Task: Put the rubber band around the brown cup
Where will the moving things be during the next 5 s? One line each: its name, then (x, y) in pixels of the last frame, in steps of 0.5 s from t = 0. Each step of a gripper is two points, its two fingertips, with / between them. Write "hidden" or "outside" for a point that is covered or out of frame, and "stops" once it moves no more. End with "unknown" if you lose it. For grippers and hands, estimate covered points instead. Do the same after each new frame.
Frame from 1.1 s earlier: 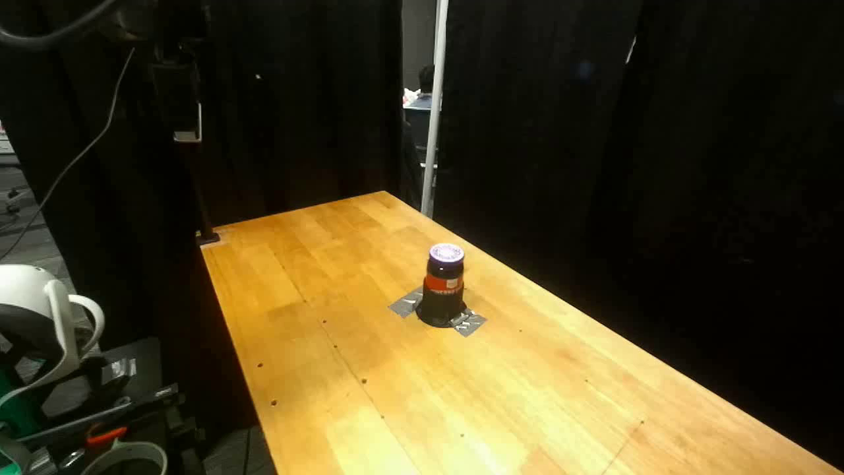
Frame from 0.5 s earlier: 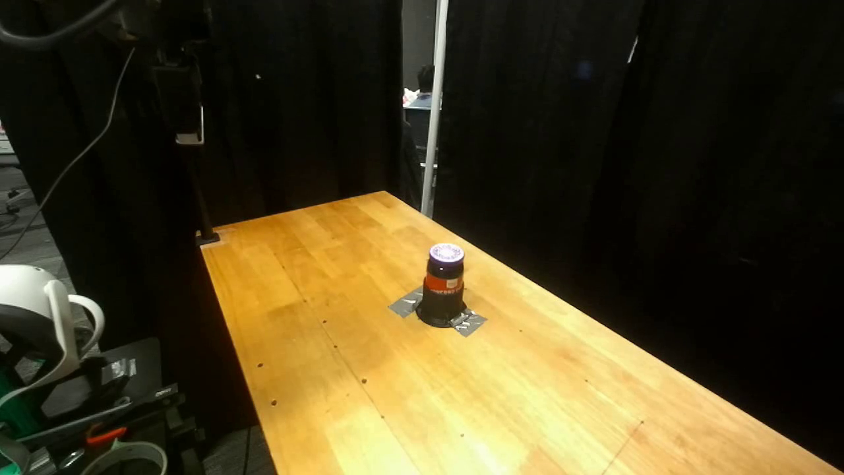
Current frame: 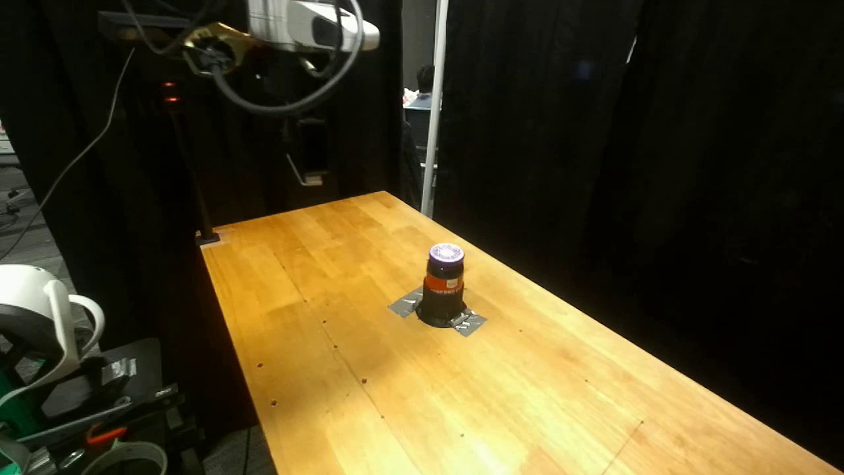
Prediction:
rubber band: (303, 173) (399, 202) (443, 223) (458, 239) (458, 251) (443, 258) (428, 265) (422, 271) (427, 274) (424, 274) (442, 267)
gripper: (315, 198)/(300, 171) (416, 218)/(388, 197) (461, 239)/(430, 218) (477, 254)/(447, 233) (481, 270)/(449, 251) (472, 277)/(441, 258) (446, 284)/(414, 263) (429, 291)/(397, 270) (428, 286)/(412, 276) (405, 287)/(402, 285) (435, 272)/(432, 269)

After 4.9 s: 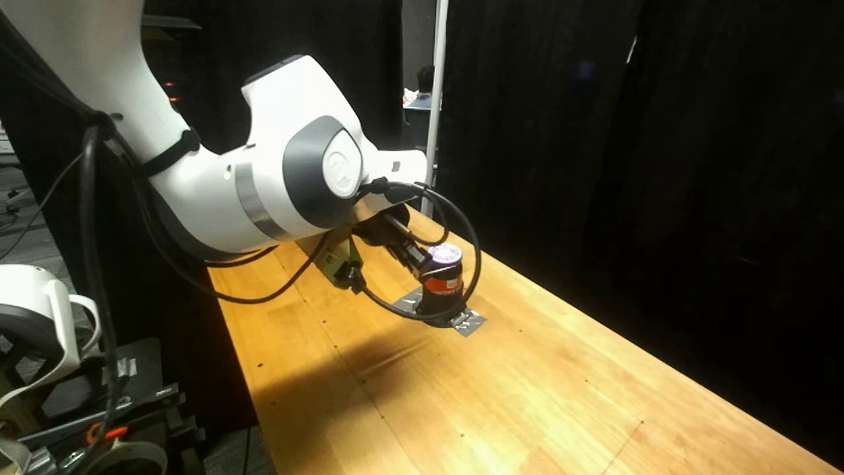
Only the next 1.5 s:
gripper: (423, 278)/(419, 275) (447, 260)/(443, 257) (394, 282)/(392, 279) (381, 270)/(380, 268)

